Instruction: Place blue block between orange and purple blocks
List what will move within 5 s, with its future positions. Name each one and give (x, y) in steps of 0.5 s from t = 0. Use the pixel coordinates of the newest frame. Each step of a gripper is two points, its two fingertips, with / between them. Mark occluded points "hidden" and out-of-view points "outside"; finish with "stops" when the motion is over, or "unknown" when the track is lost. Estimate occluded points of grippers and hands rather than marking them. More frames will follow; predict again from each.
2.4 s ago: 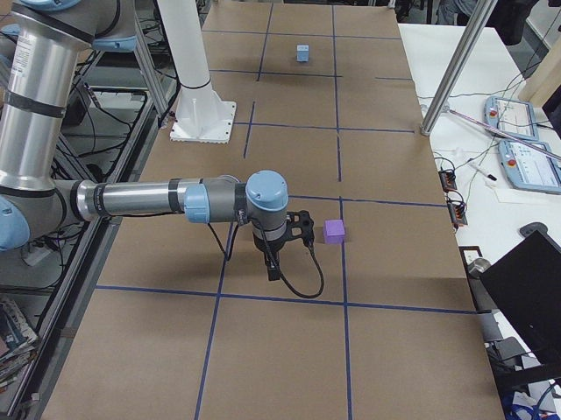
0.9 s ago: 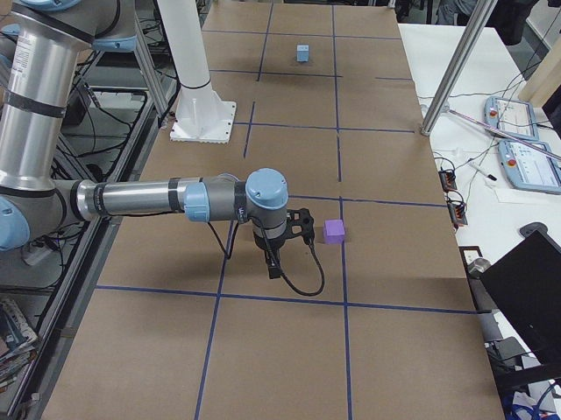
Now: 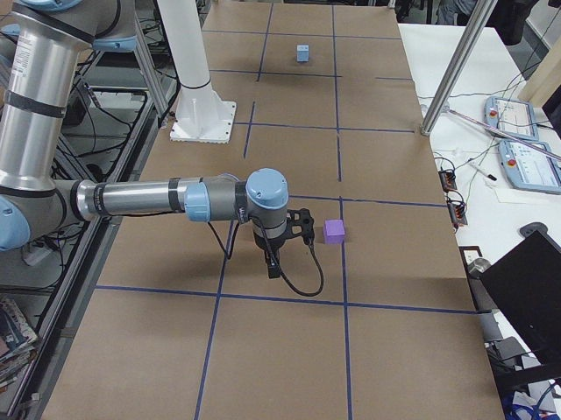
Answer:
light blue block: (302, 53) (302, 53) (302, 53) (302, 53) (302, 53) (301, 53) (301, 53) (301, 53) (304, 59) (307, 65) (310, 73)
robot's left gripper: outside/(299, 3) (301, 17)/(300, 23) (306, 39)/(306, 47) (305, 49)/(305, 58) (306, 49)/(306, 58) (306, 48)/(306, 57) (304, 48)/(303, 57) (300, 53)/(296, 62) (301, 55)/(298, 62) (312, 56)/(310, 61) (305, 80)/(303, 85)

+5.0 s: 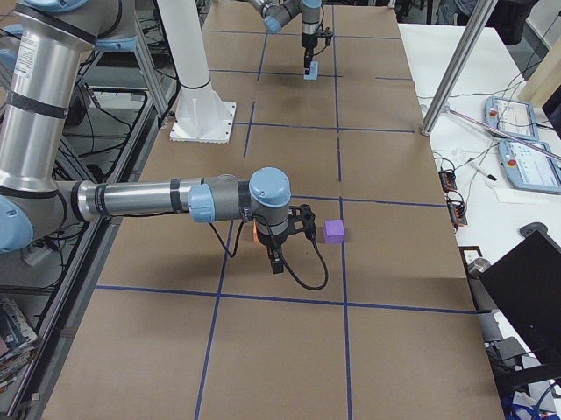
light blue block: (310, 71) (302, 106) (302, 116) (303, 120) (303, 121) (303, 122) hidden hidden hidden (303, 122) (303, 122)
robot's left gripper: (306, 78)/(304, 83) (299, 106)/(298, 113) (300, 116)/(299, 124) (302, 119)/(301, 127) (303, 119)/(301, 129) (308, 111)/(307, 123) (317, 86)/(316, 95) (316, 59)/(313, 68) (308, 42)/(305, 50) (305, 38)/(302, 46) (305, 38)/(302, 46)
robot's right gripper: (271, 241)/(277, 269) (271, 240)/(277, 268) (271, 240)/(277, 268) (271, 239)/(277, 267) (271, 239)/(276, 267) (277, 228)/(282, 256) (297, 188)/(299, 212) (303, 140)/(301, 160) (302, 113)/(299, 128) (306, 106)/(303, 119) (306, 110)/(304, 121)

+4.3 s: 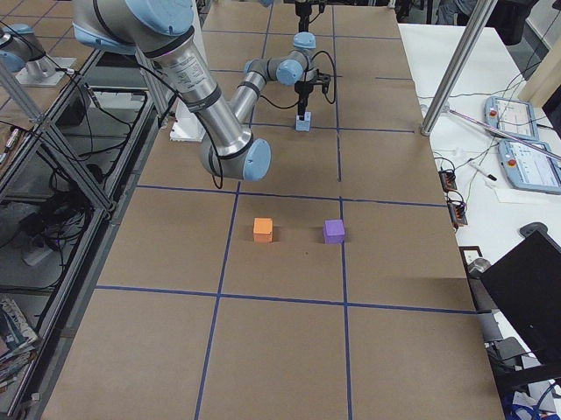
light blue block: (303, 122) (303, 122) (303, 122) (303, 122) (303, 122) (309, 133) (316, 148) (316, 172) (308, 206) (302, 225) (300, 228)
robot's right gripper: (305, 108)/(302, 121) (306, 108)/(304, 120) (306, 110)/(305, 122) (305, 113)/(305, 126) (304, 118)/(304, 129) (305, 119)/(305, 127) (316, 134)/(315, 144) (323, 171)/(322, 182) (308, 208)/(308, 222) (303, 222)/(303, 235) (299, 224)/(298, 237)

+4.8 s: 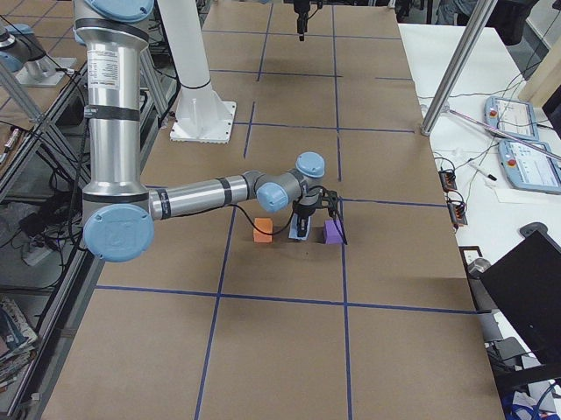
robot's left gripper: (304, 36)/(302, 44) (304, 36)/(302, 44) (304, 36)/(302, 44) (305, 36)/(302, 44) (305, 36)/(302, 44) (305, 36)/(302, 44) (305, 33)/(302, 41) (312, 15)/(306, 23) outside/(309, 3) outside outside/(302, 2)
robot's right gripper: (300, 224)/(300, 237) (298, 225)/(298, 238) (298, 225)/(299, 237) (301, 224)/(301, 237) (301, 221)/(302, 239) (302, 216)/(303, 236) (303, 215)/(304, 238) (293, 241)/(297, 268) (283, 255)/(288, 285) (280, 259)/(284, 290) (279, 261)/(283, 291)

